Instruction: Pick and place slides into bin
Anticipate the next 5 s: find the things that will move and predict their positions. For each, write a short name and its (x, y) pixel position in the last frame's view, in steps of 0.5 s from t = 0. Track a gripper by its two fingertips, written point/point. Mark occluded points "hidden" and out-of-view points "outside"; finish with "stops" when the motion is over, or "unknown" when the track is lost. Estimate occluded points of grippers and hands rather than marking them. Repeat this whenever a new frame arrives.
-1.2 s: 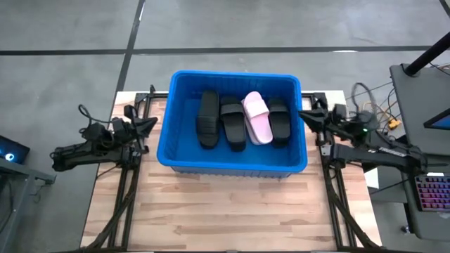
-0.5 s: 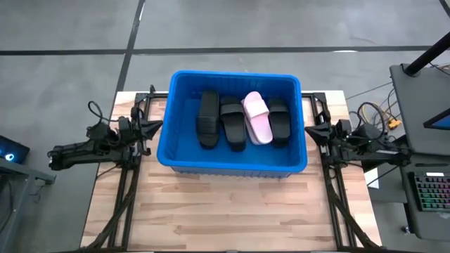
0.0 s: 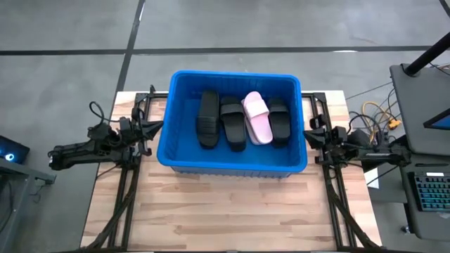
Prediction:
left gripper: (163, 122)/(163, 123) (171, 129)/(171, 130) (169, 134)/(169, 136) (171, 137)/(171, 139) stops
right gripper: (303, 133)/(303, 131) (297, 136)/(297, 135) (295, 138)/(295, 136) stops

